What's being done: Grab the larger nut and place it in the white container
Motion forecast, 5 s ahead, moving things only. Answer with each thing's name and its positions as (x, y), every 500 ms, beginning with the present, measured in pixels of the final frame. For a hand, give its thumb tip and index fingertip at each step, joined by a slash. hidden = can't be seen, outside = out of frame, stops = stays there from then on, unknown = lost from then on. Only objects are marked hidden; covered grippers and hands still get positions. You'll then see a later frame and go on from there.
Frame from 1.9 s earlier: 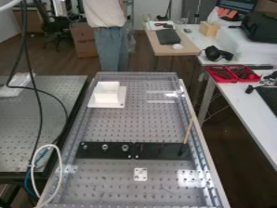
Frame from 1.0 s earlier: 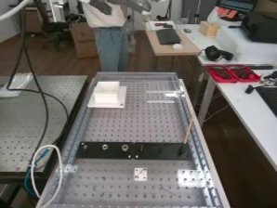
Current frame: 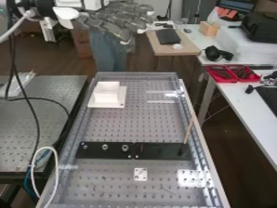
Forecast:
five-fingered robot hand: (117, 18)/(152, 10) (99, 45)/(135, 41) (89, 89)/(124, 89) (92, 116)/(119, 117) (95, 132)/(114, 133) (97, 139)/(111, 139) (99, 144)/(110, 143) (100, 146)/(111, 145) stops
human hand, in black glove on the left: outside outside (100, 11)/(105, 14) (102, 20)/(107, 23) (103, 26)/(108, 29) (103, 29)/(109, 32) (104, 32)/(110, 35) (105, 33)/(110, 36) stops

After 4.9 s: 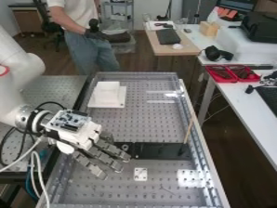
five-fingered robot hand: (102, 147)/(111, 146) (102, 148)/(110, 146) (102, 148)/(110, 147) (102, 148)/(109, 147) (102, 148)/(109, 147) (103, 141)/(109, 139) (104, 123)/(110, 122) (105, 105)/(112, 104) (107, 90)/(114, 89) (109, 86)/(115, 84) (109, 86)/(121, 83)
human hand, in black glove on the left: (105, 34)/(109, 37) (105, 35)/(109, 37) (106, 35)/(110, 38) (106, 35)/(110, 37) (106, 34)/(110, 37) (106, 32)/(111, 34) (107, 26)/(111, 28) (107, 19)/(112, 21) (108, 17)/(113, 18) (109, 17)/(114, 19) (109, 18)/(115, 20)

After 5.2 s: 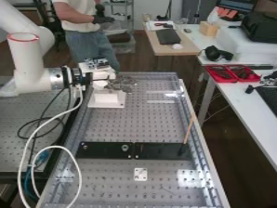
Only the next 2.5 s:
five-fingered robot hand: (109, 87)/(124, 82) (110, 82)/(124, 74) (110, 78)/(127, 68) (109, 73)/(132, 63) (109, 68)/(137, 58) (112, 65)/(138, 55)
human hand, in black glove on the left: (109, 18)/(115, 20) (111, 5)/(117, 6) outside outside outside outside
human hand, bare on the right: outside (140, 27)/(147, 29) (145, 30)/(152, 30) (153, 35)/(161, 32) (154, 39)/(161, 36) (129, 40)/(134, 44)

